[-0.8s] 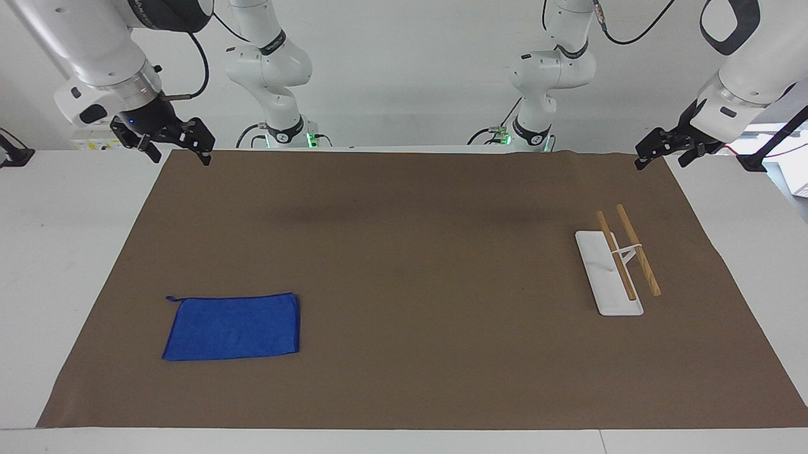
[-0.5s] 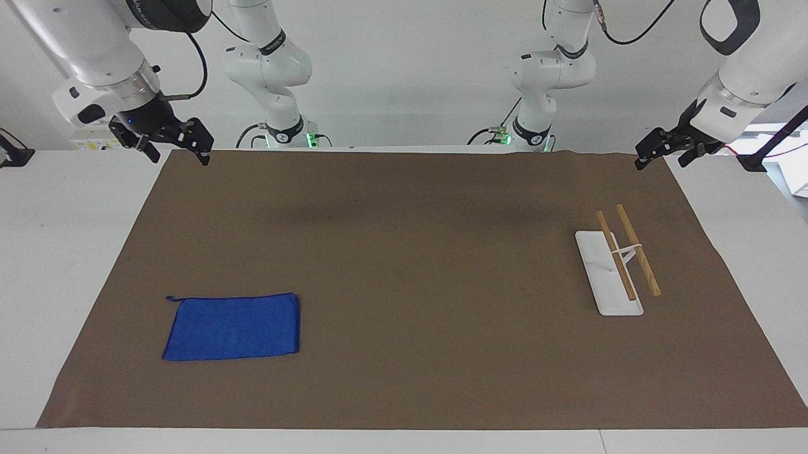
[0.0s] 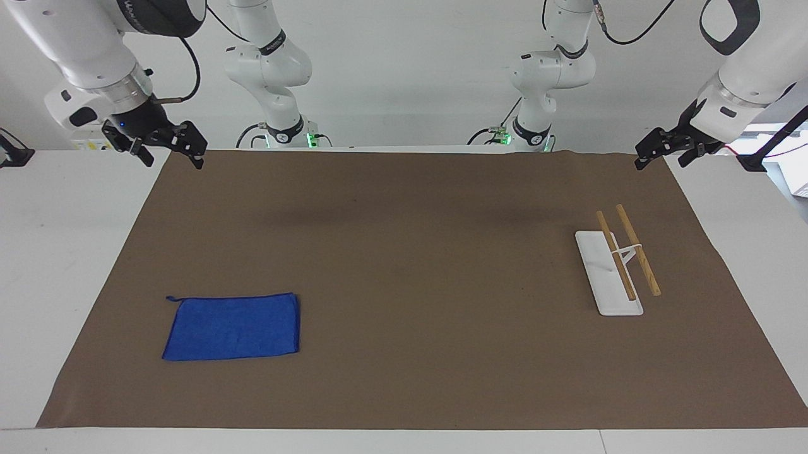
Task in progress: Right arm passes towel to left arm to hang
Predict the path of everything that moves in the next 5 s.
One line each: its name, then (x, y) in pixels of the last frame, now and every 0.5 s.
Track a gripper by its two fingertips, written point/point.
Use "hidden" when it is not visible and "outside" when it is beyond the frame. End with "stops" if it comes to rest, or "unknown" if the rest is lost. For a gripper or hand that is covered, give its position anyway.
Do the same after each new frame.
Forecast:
blue towel: (234, 327) (234, 327) (234, 327) (234, 327) (234, 327) (236, 324) (255, 312) (330, 277) (426, 238) (463, 225) (468, 222)
robot's left gripper: (641, 166)/(681, 163) (641, 166)/(681, 163) (641, 166)/(681, 163) (641, 166)/(681, 163) (641, 166)/(681, 163) (641, 166)/(681, 163) (622, 158)/(662, 156) (589, 177)/(617, 165) (553, 214)/(556, 191) (514, 231)/(513, 205) (507, 223)/(509, 201)
robot's right gripper: (153, 163)/(199, 165) (197, 257)/(242, 254) (207, 312)/(247, 307) (210, 313)/(247, 309) (216, 314)/(251, 310) (230, 314)/(239, 313) (232, 301)/(237, 300) (318, 254)/(322, 254) (430, 216)/(433, 218) (467, 206)/(470, 208) (465, 207)/(468, 209)

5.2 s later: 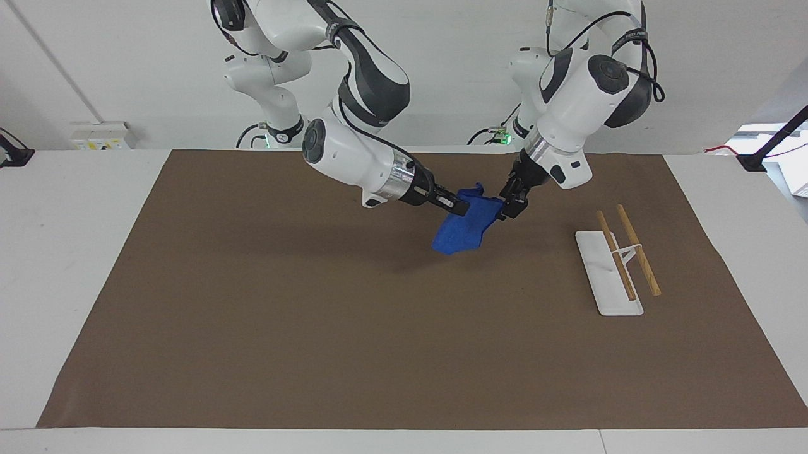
blue towel: (467, 222) (467, 222) (470, 222) (475, 233) (506, 243) (606, 244) (646, 261) (649, 270) (644, 269) (635, 270) (630, 272)
robot's left gripper: (500, 218)/(504, 198) (500, 215)/(502, 202) (501, 210)/(501, 209) (505, 210)/(505, 209) (539, 204)/(539, 203) (637, 214)/(637, 213) (725, 234)/(725, 233) (698, 235)/(699, 235) (684, 237)/(684, 237) (670, 227)/(673, 219) (692, 220)/(701, 196)
robot's right gripper: (465, 207)/(468, 209) (465, 207)/(468, 209) (464, 208)/(467, 210) (451, 208)/(464, 215) (338, 240)/(376, 244) (184, 184)/(232, 188) (146, 151)/(195, 154) (157, 157)/(205, 159) stops

